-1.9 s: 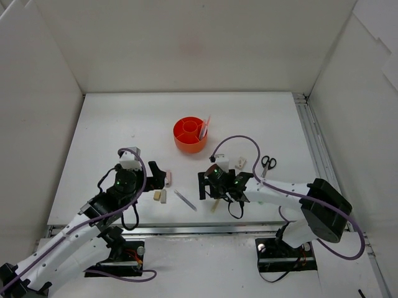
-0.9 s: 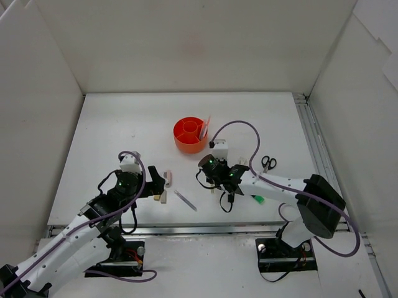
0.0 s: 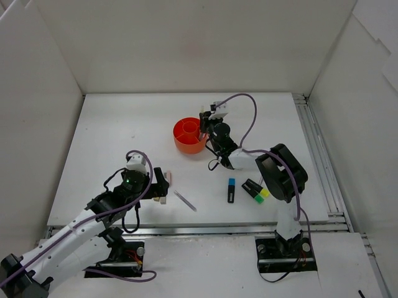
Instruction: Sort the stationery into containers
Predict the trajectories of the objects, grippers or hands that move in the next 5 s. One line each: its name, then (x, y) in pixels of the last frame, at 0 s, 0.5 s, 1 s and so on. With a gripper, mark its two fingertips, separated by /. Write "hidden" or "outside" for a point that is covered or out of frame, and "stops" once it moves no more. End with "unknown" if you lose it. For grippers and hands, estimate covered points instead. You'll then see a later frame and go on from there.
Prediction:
pale yellow pen: (202, 117) (201, 129) (198, 133) (197, 134) (197, 134) (197, 134) hidden hidden hidden hidden (198, 132)
lavender pen: (185, 201) (185, 201) (185, 201) (186, 199) (190, 196) (193, 191) (197, 159) (201, 133) (202, 130) (203, 134) (203, 135)
robot's left gripper: (147, 185)/(168, 183) (147, 187)/(168, 184) (158, 190)/(179, 187) (169, 198)/(191, 194) (184, 196)/(199, 193) (195, 186)/(195, 186) (200, 140)/(201, 140) (205, 123)/(206, 123) (204, 125)/(205, 125) (197, 121)/(206, 128) (184, 118)/(202, 130)
robot's right gripper: (201, 113)/(202, 113) (198, 130)/(202, 129) (195, 125)/(215, 121) (242, 134)/(264, 141) (259, 144)/(281, 154) (262, 146)/(284, 157) (266, 146)/(289, 157) (262, 148)/(286, 156) (264, 151)/(288, 158) (261, 155)/(285, 161) (240, 159)/(263, 161)

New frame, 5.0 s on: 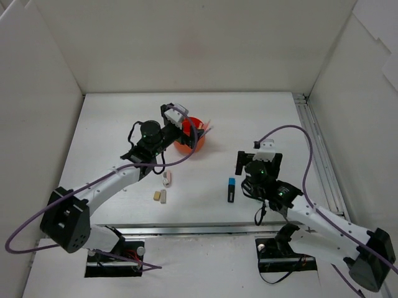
blue-capped highlighter: (231, 190) (231, 190) (230, 189) (212, 170) (185, 141) hidden hidden hidden (179, 139) stops
robot's left gripper: (186, 116)/(203, 129) (159, 158)/(179, 164) (152, 166)/(171, 169) (145, 169)/(165, 171) (135, 174)/(156, 173) (129, 179)/(151, 176) (128, 180)/(149, 176) (125, 178)/(147, 174) (132, 176)/(153, 174) (136, 176)/(157, 175) (138, 177)/(159, 176)
robot's right gripper: (242, 160)/(265, 162) (225, 170)/(245, 172) (226, 184)/(233, 184) (212, 162)/(216, 161) (172, 134)/(175, 130) (167, 129)/(168, 125) (169, 132)/(171, 126) (168, 133)/(178, 115) (216, 138)/(237, 139) (245, 181)/(265, 190) (237, 191)/(258, 195)

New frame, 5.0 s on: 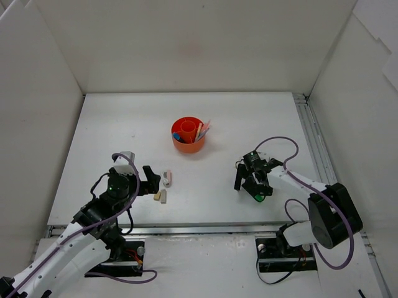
green-capped highlighter: (252, 193) (238, 192) (231, 182) (218, 163) (204, 143) (195, 136) (192, 136) (188, 134) stops
robot's left gripper: (138, 177)/(159, 176) (137, 176)/(158, 175) (136, 176)/(157, 175) (132, 176)/(154, 175) (121, 178)/(143, 174) (119, 182)/(141, 176) (119, 182)/(142, 176) (121, 185)/(142, 179) stops
robot's right gripper: (238, 190)/(258, 195) (222, 196)/(240, 195) (232, 195)/(235, 195) (213, 156)/(216, 152) (204, 139)/(202, 134) (197, 135)/(194, 132) (194, 134)/(191, 131) (190, 133)/(187, 130) (187, 138)/(179, 131) (179, 137)/(169, 126) (170, 125)/(176, 109)

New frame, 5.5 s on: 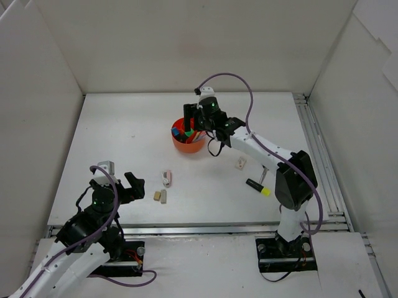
yellow-capped highlighter: (258, 188) (258, 188) (258, 188) (258, 188) (258, 188) (258, 187) (258, 186) (258, 185) (258, 187) (235, 158) (182, 123)
robot's left gripper: (121, 184)/(143, 180) (121, 183)/(143, 180) (122, 184)/(143, 180) (122, 183)/(144, 180) (130, 178)/(151, 177) (136, 176)/(157, 176) (137, 176)/(158, 177) (135, 175)/(157, 176) (132, 174)/(154, 174) (130, 174)/(152, 173) (128, 177)/(150, 175)
robot's right gripper: (183, 122)/(198, 120) (178, 130)/(191, 128) (180, 133)/(184, 132) (177, 136)/(184, 133) (226, 160)/(247, 162) (239, 183)/(259, 188) (234, 188)/(254, 191) (252, 172)/(269, 184) (259, 182)/(263, 184) (235, 152)/(239, 152) (173, 117)/(176, 113)

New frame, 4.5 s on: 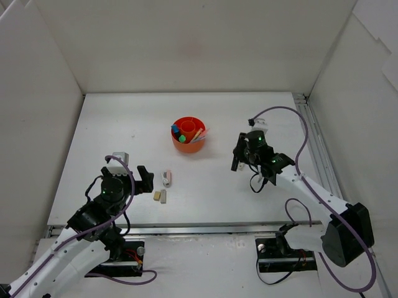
yellow-capped highlighter: (237, 159) (183, 122) (170, 129) (175, 131) (176, 135) (179, 138) (177, 137) stops
robot's left gripper: (130, 174)/(152, 173) (128, 177)/(150, 175) (127, 181)/(148, 177) (127, 182)/(148, 177) (127, 181)/(149, 176) (127, 181)/(148, 175) (127, 178)/(149, 173) (132, 180)/(155, 176) (148, 177)/(169, 175) (152, 177)/(172, 176) (146, 174)/(167, 172)
robot's right gripper: (234, 151)/(239, 152) (173, 117)/(176, 113) (161, 127)/(162, 123) (169, 132)/(169, 128) (171, 137)/(171, 133) (176, 141)/(176, 130) (173, 133)/(176, 114) (191, 112)/(209, 104) (230, 150)/(251, 154) (228, 167)/(247, 172) (237, 163)/(240, 164)

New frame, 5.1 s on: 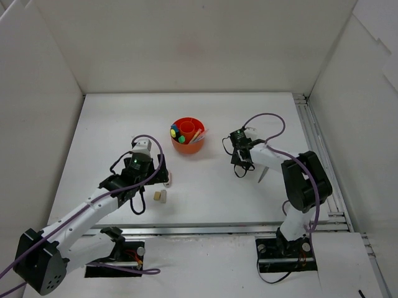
small white box: hidden (198, 112) (187, 119) (182, 121) (182, 120) hidden hidden hidden hidden hidden hidden
robot's left gripper: (146, 174)/(167, 172) (144, 172)/(165, 170) (143, 173)/(163, 171) (142, 177)/(162, 174) (142, 178)/(162, 175) (142, 180)/(162, 176) (145, 181)/(165, 178) (158, 177)/(177, 175) (165, 179)/(171, 178) (166, 171)/(171, 171) (175, 121)/(181, 122)
robot's right gripper: (237, 163)/(241, 164) (214, 125)/(218, 124) (183, 122)/(186, 120) (182, 126)/(185, 124) (182, 124)/(185, 122) (181, 125)/(188, 120) (184, 127)/(202, 117) (230, 129)/(253, 131) (252, 137)/(276, 142) (262, 143)/(286, 149) (264, 143)/(288, 149)

